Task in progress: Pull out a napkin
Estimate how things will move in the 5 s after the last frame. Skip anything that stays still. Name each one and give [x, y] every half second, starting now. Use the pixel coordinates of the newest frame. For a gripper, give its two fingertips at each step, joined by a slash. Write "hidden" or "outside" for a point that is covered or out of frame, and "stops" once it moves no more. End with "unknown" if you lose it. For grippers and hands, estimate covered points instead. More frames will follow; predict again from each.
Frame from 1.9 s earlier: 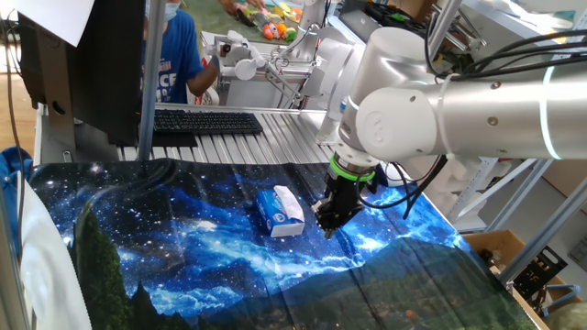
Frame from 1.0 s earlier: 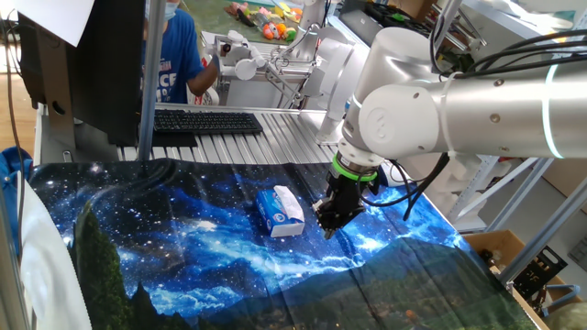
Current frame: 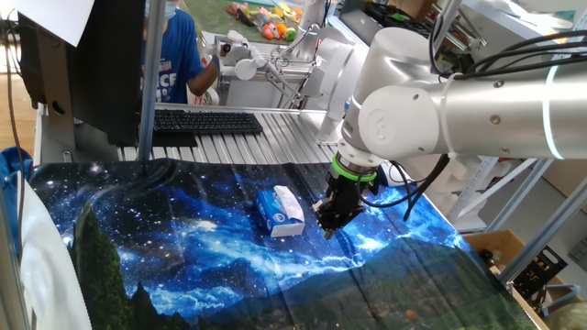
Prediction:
robot gripper: [326, 238]/[328, 238] [326, 238]/[328, 238] [319, 239]/[335, 237] [322, 237]/[331, 236] [324, 234]/[327, 234] [322, 229]/[325, 229] [329, 239]/[332, 239] [333, 245]/[335, 245] [338, 255]/[341, 255] [335, 249]/[338, 249] [315, 213]/[318, 213]

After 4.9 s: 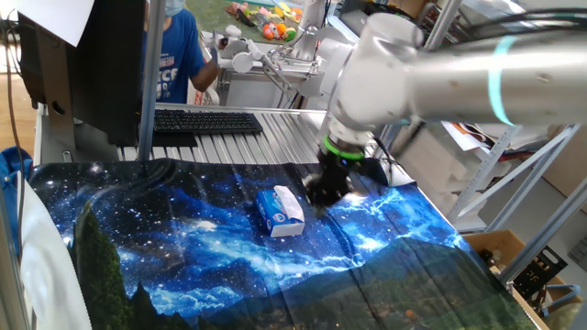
robot gripper: [317, 216]/[320, 216] [305, 200]/[308, 200] [307, 172]/[310, 172] [306, 162]/[308, 162] [304, 158]/[307, 158] stops

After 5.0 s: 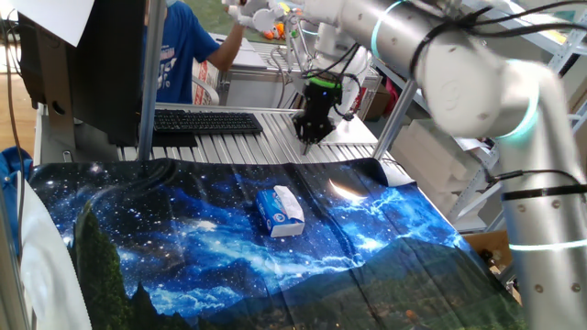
robot gripper: [304, 154]/[306, 154] [306, 158]/[309, 158] [304, 156]/[307, 156] [303, 155]/[306, 155] [304, 156]/[306, 157] [301, 157]/[304, 158] [299, 158]/[302, 159] [298, 157]/[301, 158] [298, 157]/[301, 158] [296, 157]/[299, 158] [294, 160]/[297, 161]

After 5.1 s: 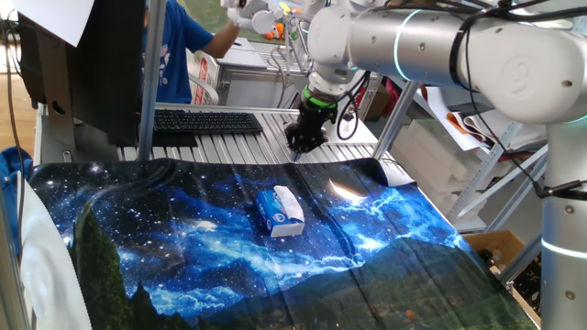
robot gripper: [293, 160]/[296, 161] [291, 168]/[295, 169] [291, 176]/[295, 177] [288, 182]/[300, 182] [281, 183]/[306, 184] [280, 184]/[306, 186] [279, 185]/[306, 187] [279, 186]/[305, 188] [279, 191]/[304, 192] stops

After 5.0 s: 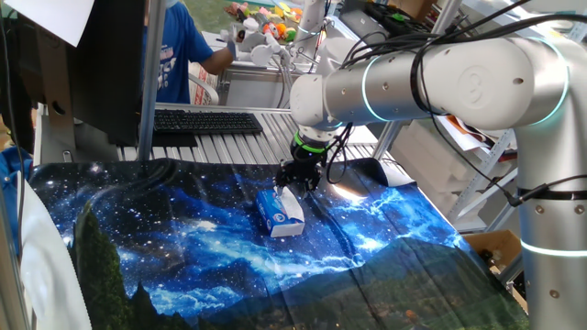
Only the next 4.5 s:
robot gripper: [279, 195]/[304, 197] [278, 196]/[303, 198] [277, 198]/[302, 200] [278, 198]/[301, 200] [280, 199]/[299, 200] [283, 199]/[296, 201] [286, 200]/[293, 201] [287, 201]/[291, 202] [290, 192]/[293, 193] [294, 177]/[298, 178]

